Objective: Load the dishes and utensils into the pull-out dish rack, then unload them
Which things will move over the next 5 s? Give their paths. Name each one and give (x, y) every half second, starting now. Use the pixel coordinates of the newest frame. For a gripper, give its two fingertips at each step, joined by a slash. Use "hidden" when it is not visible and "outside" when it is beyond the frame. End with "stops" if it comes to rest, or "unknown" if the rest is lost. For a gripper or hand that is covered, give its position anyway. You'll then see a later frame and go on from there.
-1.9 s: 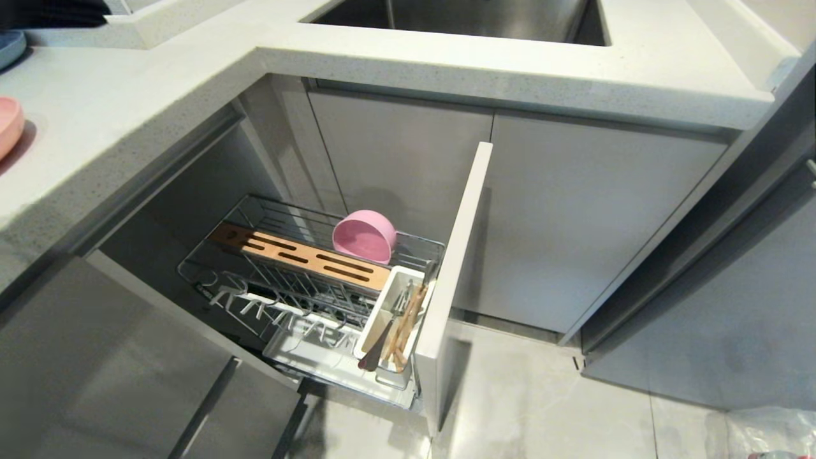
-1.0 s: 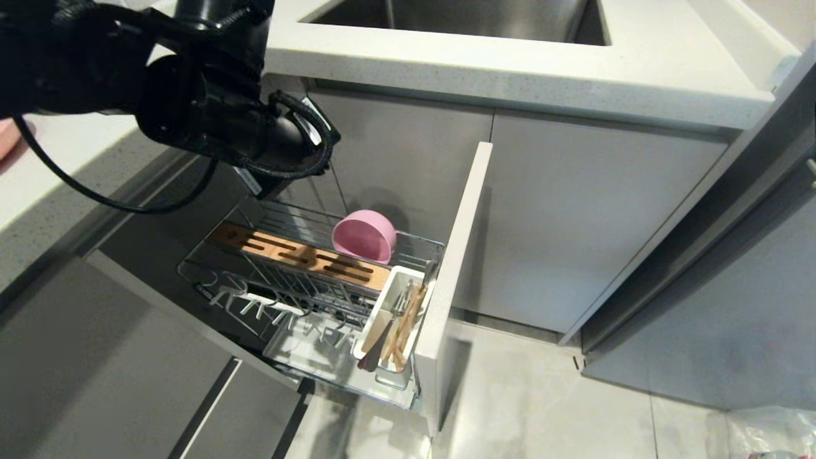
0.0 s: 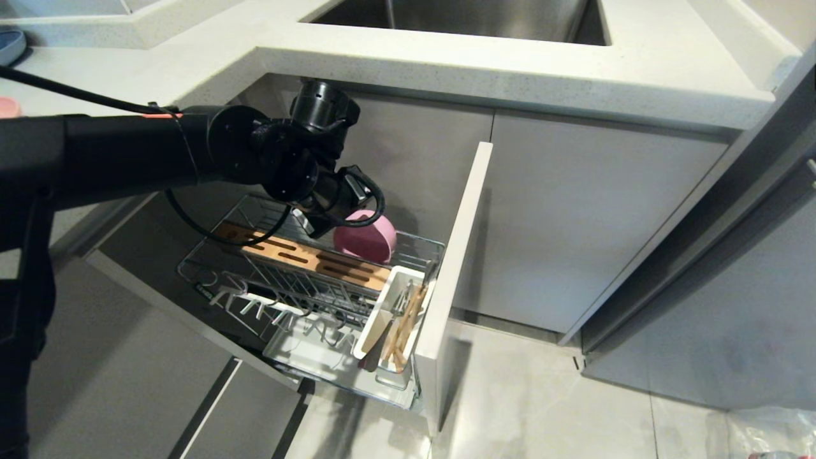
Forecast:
pink bowl: (365, 238) (365, 238) (365, 238) (365, 238) (362, 237) (350, 230) (328, 209) (291, 175) hidden hidden hidden
robot's left gripper: (340, 215)/(360, 202) (339, 229)/(378, 203) (347, 229)/(391, 198) (349, 230)/(395, 198) (359, 227)/(388, 207) (372, 217)/(374, 215) (364, 201)/(365, 200) (314, 131)/(315, 130) outside outside outside

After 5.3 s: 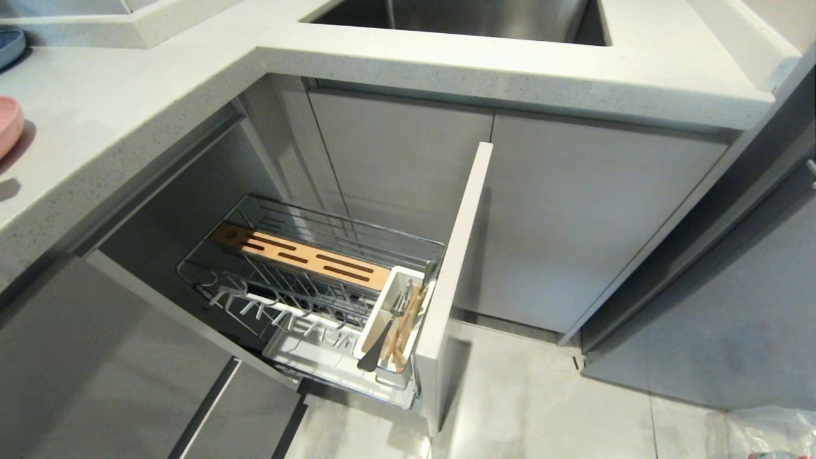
robot's left gripper: outside outside outside outside outside outside outside outside outside outside (156, 109)/(157, 108)

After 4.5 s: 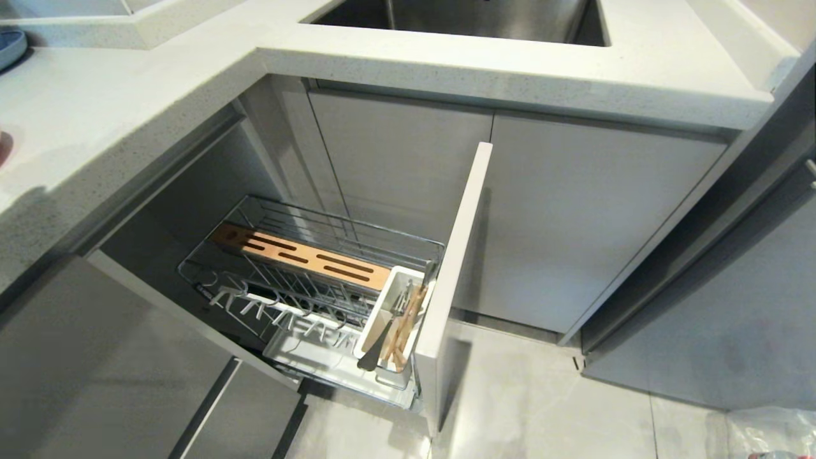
metal fork: (385, 334) (385, 334) (385, 334) (385, 334) (385, 334) (385, 334) (385, 334) (383, 334) (377, 334) (374, 329) (372, 323)
robot's left gripper: outside (173, 125)/(175, 124) (263, 257)/(265, 256) (296, 270)/(297, 269) (292, 337)/(327, 305) (308, 357)/(359, 306) (342, 352)/(390, 295) (362, 355)/(410, 295) (375, 360)/(423, 301) (389, 341)/(401, 326) (389, 326)/(391, 324)

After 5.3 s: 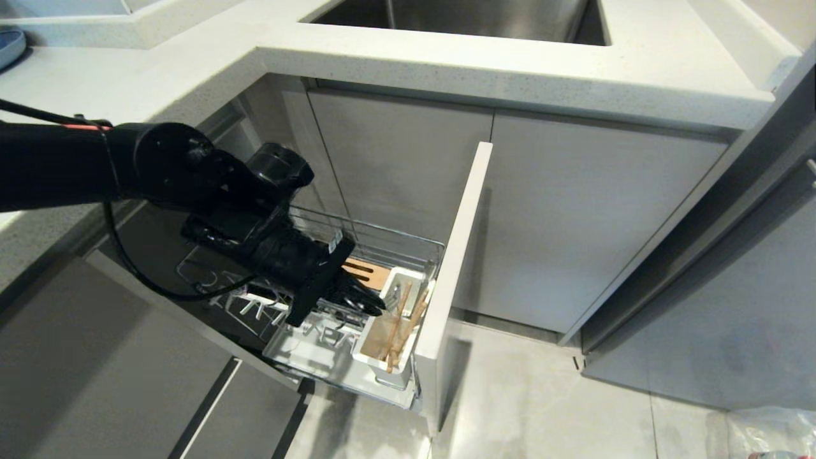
metal fork: (356, 306) (327, 280) (281, 251) (225, 219) (194, 201) (147, 152) (64, 69) hidden hidden hidden hidden
metal spoon: (395, 300) (393, 283) (380, 261) (402, 243) (424, 243) hidden hidden hidden hidden hidden hidden
robot's left gripper: (380, 307)/(381, 306) (360, 280)/(361, 279) (317, 253)/(317, 251) (275, 219)/(276, 217) (248, 197)/(248, 195) (208, 160)/(208, 158) (76, 87)/(76, 84) outside outside outside outside

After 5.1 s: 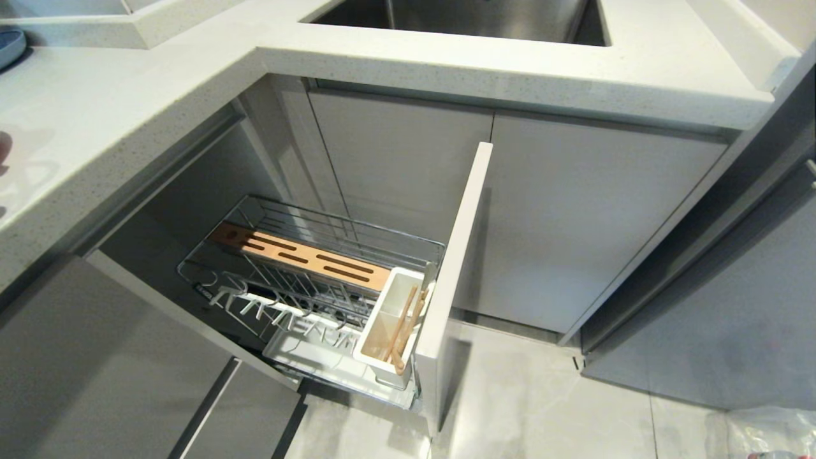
robot's left gripper: outside outside outside outside outside outside (68, 42)/(69, 41) (288, 211)/(289, 210) (358, 287)/(359, 287) (379, 326)/(380, 325) (367, 356)/(405, 329)

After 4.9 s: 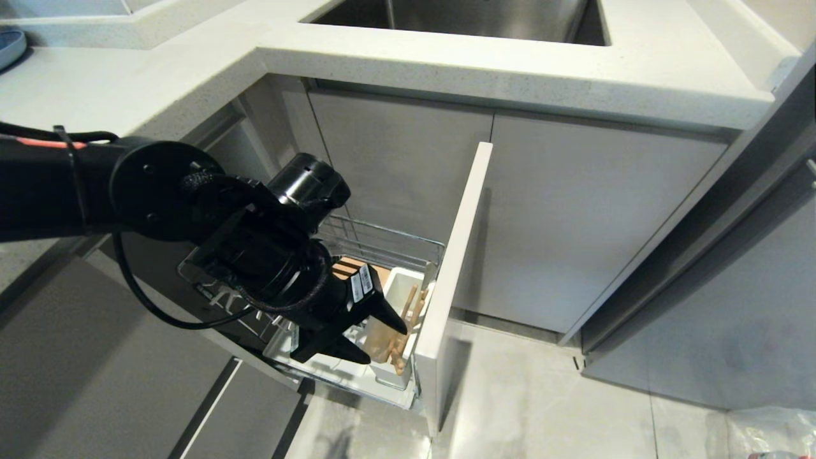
wooden chopstick: (399, 343) (399, 343) (400, 343) (403, 344) (401, 346) (397, 348) (390, 338) (376, 325) (363, 307) (343, 282) (322, 257)
wooden chopstick: (402, 337) (402, 337) (402, 337) (405, 338) (403, 339) (399, 340) (390, 337) (379, 327) (374, 322) (372, 333) (369, 343)
robot's left gripper: (368, 354)/(403, 329) (365, 374)/(418, 337) (375, 392)/(434, 350) (374, 394)/(434, 351) (398, 374)/(407, 368) (402, 368)/(404, 367) (389, 347)/(391, 345) (371, 319)/(373, 317) (357, 300)/(360, 298) (344, 294)/(346, 292) (313, 268)/(315, 265)

